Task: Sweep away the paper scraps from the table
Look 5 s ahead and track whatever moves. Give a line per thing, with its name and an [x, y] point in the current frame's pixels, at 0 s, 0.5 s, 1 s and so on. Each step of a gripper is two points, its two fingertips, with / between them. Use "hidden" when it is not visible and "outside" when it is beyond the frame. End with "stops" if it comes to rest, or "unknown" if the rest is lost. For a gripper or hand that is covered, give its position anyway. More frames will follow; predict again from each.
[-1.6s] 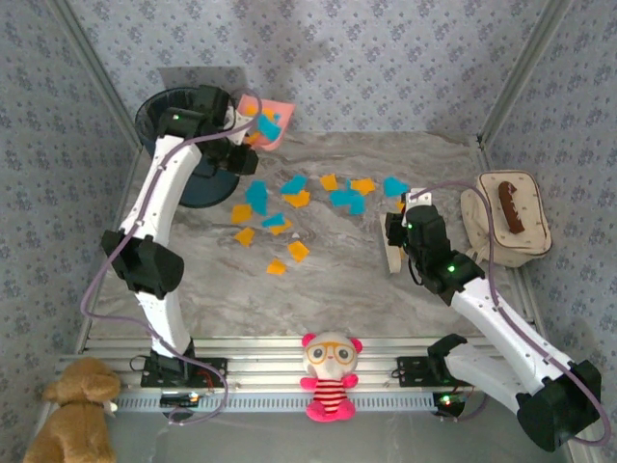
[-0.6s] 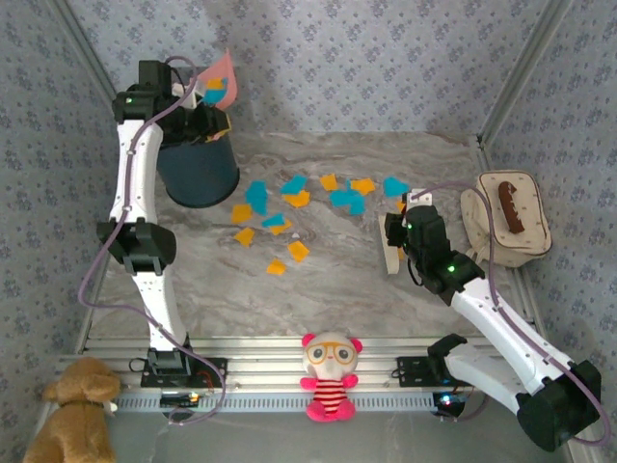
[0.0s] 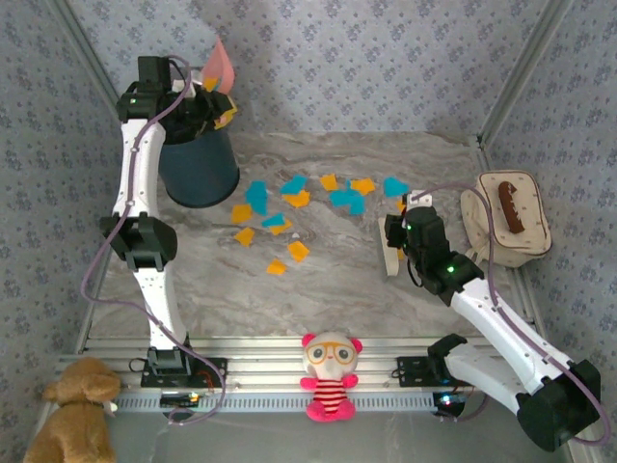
pink dustpan: [217, 79] [213, 82] [209, 85] [204, 88] [202, 87] [199, 86] [194, 83] [197, 84] [232, 132] [249, 176] [254, 183]
beige hand brush: [390, 245] [390, 247] [390, 248] [389, 250] [389, 252] [388, 254] [388, 254] [377, 248] [361, 230] [367, 199] [369, 198]
robot's left gripper: [231, 116]/[234, 110] [230, 122]/[232, 115] [226, 111]/[227, 103] [229, 112]/[228, 104] [226, 101]/[224, 93] [225, 103]/[221, 95] [222, 97]/[217, 89] [217, 109]/[219, 102] [240, 185]/[247, 182] [242, 221]/[249, 221] [243, 224]/[250, 225]
robot's right gripper: [392, 216]/[400, 216] [392, 218]/[400, 218] [392, 220]/[400, 220] [392, 221]/[400, 221] [392, 223]/[400, 223] [391, 224]/[399, 224] [391, 224]/[399, 224] [380, 220]/[387, 220] [373, 201]/[379, 202] [386, 168]/[391, 171] [390, 170]/[395, 174]

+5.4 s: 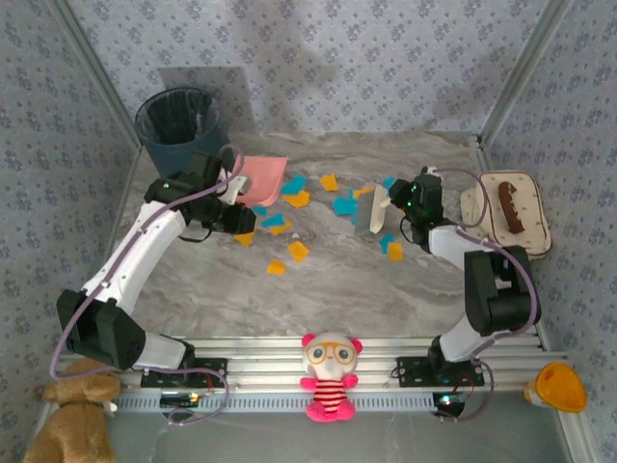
pink dustpan: [257, 184] [271, 191] [285, 204] [299, 229] [311, 249] [319, 257] [321, 257] [324, 258] [328, 258] [332, 255] [335, 254]
beige hand brush: [374, 209] [381, 232] [389, 243] [407, 239] [430, 238] [431, 237] [420, 239] [408, 240] [396, 241] [385, 244] [373, 246]
blue paper scrap: [341, 205] [349, 231] [354, 248] [354, 249] [354, 249] [354, 249] [354, 249] [354, 249] [352, 248] [348, 248] [342, 249]
blue paper scrap: [355, 205] [363, 230] [369, 247] [370, 250] [370, 250] [370, 250] [370, 250] [370, 250] [368, 250] [362, 252] [356, 253]
orange paper scrap: [364, 193] [372, 216] [377, 232] [379, 234] [379, 234] [379, 234] [378, 234] [377, 234] [372, 234] [361, 234] [350, 236]
blue paper scrap: [387, 242] hidden hidden hidden [384, 249] [384, 249] [383, 249] [382, 249] [378, 248] [368, 247] [357, 248]
orange paper scrap: [395, 252] [396, 252] [398, 252] [398, 252] [398, 252] [398, 252] [396, 252] [394, 252] [389, 253] [376, 255] [363, 258]
robot's left gripper: [246, 225]/[253, 226] [257, 232]/[263, 233] [263, 239]/[270, 242] [265, 254]/[270, 259] [273, 266]/[277, 272] [280, 268]/[283, 275] [282, 269]/[284, 276] [285, 267]/[287, 273] [288, 266]/[291, 272] [293, 262]/[295, 268] [296, 259]/[298, 265]
robot's right gripper: [397, 184]/[403, 188] [404, 205]/[410, 209] [404, 219]/[411, 221] [415, 208]/[423, 209] [434, 211]/[443, 212] [427, 208]/[435, 208] [412, 210]/[421, 209] [399, 210]/[407, 209] [385, 214]/[392, 212] [371, 215]/[379, 213] [362, 217]/[369, 215]

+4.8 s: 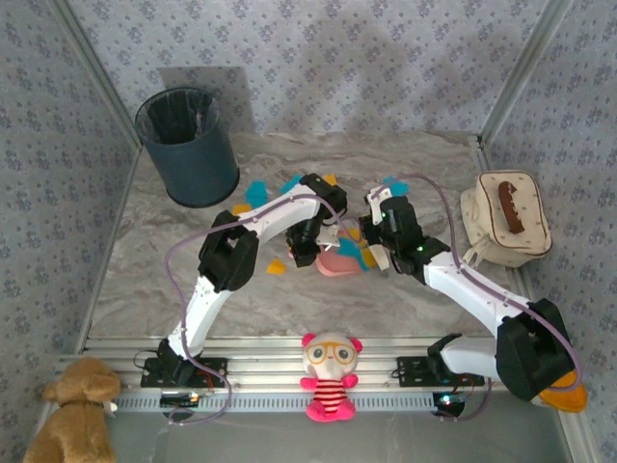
pink dustpan: [335, 254] [335, 254] [333, 256] [325, 258] [318, 261] [313, 264] [317, 261] [320, 258] [321, 257] [322, 256] [321, 247]
beige hand brush: [378, 246] [365, 247] [369, 238] [379, 241] [377, 246] [367, 249] [355, 249] [357, 248] [362, 248] [356, 250] [370, 245]
blue paper scrap: [345, 247] [336, 252] [334, 255] [328, 258] [322, 260] [318, 264] [319, 262] [318, 260] [318, 260] [319, 260] [319, 250]
blue paper scrap: [359, 253] [352, 254] [354, 256] [347, 259] [341, 262] [337, 265] [339, 263] [339, 261] [338, 261] [338, 260] [338, 249]
orange paper scrap: [354, 234] [345, 239] [344, 242] [337, 245] [331, 248] [326, 251] [328, 248] [329, 246] [329, 246] [329, 244] [327, 233]
blue paper scrap: [362, 246] [351, 251] [351, 253] [344, 257] [338, 258] [334, 262] [335, 260] [335, 258] [335, 258] [335, 257] [333, 246]
orange paper scrap: [369, 257] [353, 260] [351, 261] [344, 266] [338, 268] [334, 271] [334, 269] [333, 268] [333, 267] [333, 266] [333, 255]
robot's left gripper: [295, 260]/[297, 266] [296, 259]/[298, 266] [294, 263]/[297, 269] [288, 265]/[290, 272] [281, 266]/[283, 272] [274, 271]/[277, 278] [281, 268]/[284, 275] [285, 266]/[287, 273] stops
robot's right gripper: [364, 217]/[371, 215] [360, 217]/[367, 214] [365, 211]/[372, 209] [374, 213]/[381, 212] [373, 216]/[381, 215] [363, 219]/[371, 219] [350, 219]/[357, 218] [348, 218]/[355, 216] [360, 218]/[368, 217] [348, 220]/[355, 219] [366, 215]/[374, 214]

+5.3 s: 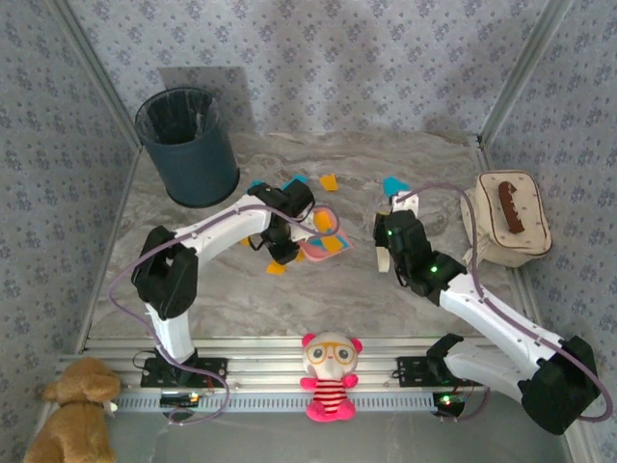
pink dustpan: [317, 237] [307, 214] [283, 187] [250, 158] [217, 128] [199, 111] [197, 104] [197, 98] [198, 93] [198, 98] [192, 91]
blue paper scrap: [316, 239] [304, 218] [281, 193] [248, 165] [216, 137] [199, 120] [195, 113] [192, 107] [190, 103] [191, 104] hidden
blue paper scrap: [335, 236] [324, 211] [298, 179] [261, 144] [225, 109] [202, 92] [192, 89] [184, 86] [178, 85] hidden hidden
orange paper scrap: [323, 221] [306, 198] [278, 173] [243, 147] [209, 121] [191, 111] [188, 108] [186, 102] [185, 97] hidden hidden
blue paper scrap: [330, 233] [315, 209] [287, 181] [252, 149] [217, 118] hidden hidden hidden hidden hidden hidden
orange paper scrap: [332, 243] [320, 218] [294, 187] [260, 153] [225, 120] [204, 103] [196, 96] [192, 89] [187, 85] hidden hidden
robot's left gripper: [281, 252]/[285, 258] [276, 242]/[281, 247] [267, 215]/[273, 219] [250, 182]/[257, 183] [224, 163]/[230, 161] [209, 155]/[214, 150] [216, 140]/[219, 134] [216, 124]/[218, 117] [217, 126]/[218, 118] [219, 125]/[219, 117] [217, 115]/[215, 107]

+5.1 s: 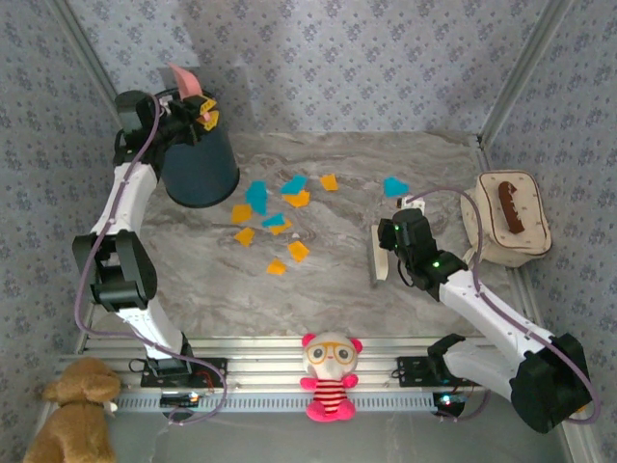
pink dustpan: [191, 89] [187, 91] [186, 92] [198, 95] [234, 133] [250, 166] [252, 174] [255, 175] [260, 178] [259, 179] [255, 179]
beige hand brush: [379, 253] [379, 253] [377, 255] [374, 250] [387, 219] [402, 186] [403, 190] [403, 212] [391, 232] [366, 233] [316, 241]
blue paper scrap: [395, 187] [395, 187] [395, 187] [395, 187] [395, 187] hidden [393, 189] [387, 200] [376, 220] [365, 230] [356, 234]
orange paper scrap: [404, 205] [404, 205] [404, 205] [404, 205] [404, 205] [404, 205] [404, 205] hidden [406, 227] [404, 228] hidden
robot's left gripper: [216, 112]/[214, 104] [215, 110]/[211, 102] [213, 115]/[211, 107] [220, 135]/[223, 129] [244, 184]/[251, 183] [244, 210]/[251, 210] [243, 215]/[250, 215] [244, 216]/[251, 216] [249, 220]/[256, 220] [246, 220]/[254, 220] [243, 219]/[250, 220]
robot's right gripper: [385, 222]/[393, 223] [385, 222]/[393, 223] [386, 224]/[393, 225] [389, 219]/[396, 221] [409, 193]/[414, 196] [428, 159]/[432, 163] [435, 170]/[438, 175] [434, 193]/[438, 198] [421, 210]/[425, 215] [386, 199]/[392, 201] [324, 204]/[330, 204]

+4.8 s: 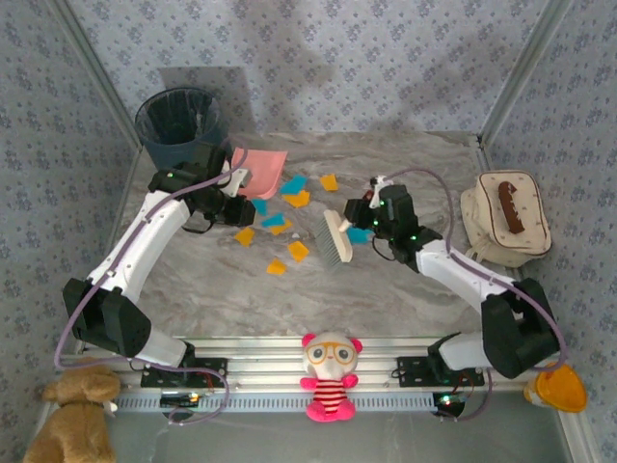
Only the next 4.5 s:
pink dustpan: [255, 178] [255, 179] [254, 179] [254, 179] [263, 182] [284, 205] [307, 225] [328, 239] [333, 251] [335, 254]
beige hand brush: [335, 236] [287, 249] [313, 245] [338, 242] [366, 236] [389, 225] [412, 221] [438, 220] [426, 214] [409, 213]
blue paper scrap: [358, 234] [354, 234] [356, 234] [358, 234] [378, 232] [381, 229] stops
orange paper scrap: [298, 251] hidden hidden [328, 226] [358, 220] [367, 219] stops
orange paper scrap: [276, 267] [276, 267] hidden hidden hidden [369, 236] stops
robot's left gripper: [244, 218]/[251, 219] [241, 220]/[249, 221] [240, 219]/[248, 220] [241, 220]/[248, 221] [245, 221]/[253, 223] [259, 241]/[266, 244] [278, 254]/[284, 259] [295, 259]/[300, 264] [297, 266]/[302, 272] [298, 268]/[302, 273]
robot's right gripper: [348, 204]/[354, 205] [296, 210]/[301, 210] [290, 223]/[295, 223] [345, 210]/[351, 211] [385, 203]/[392, 205] [397, 190]/[404, 192] [439, 206]/[447, 208] [443, 197]/[451, 198] [424, 190]/[432, 189] [397, 190]/[405, 188]

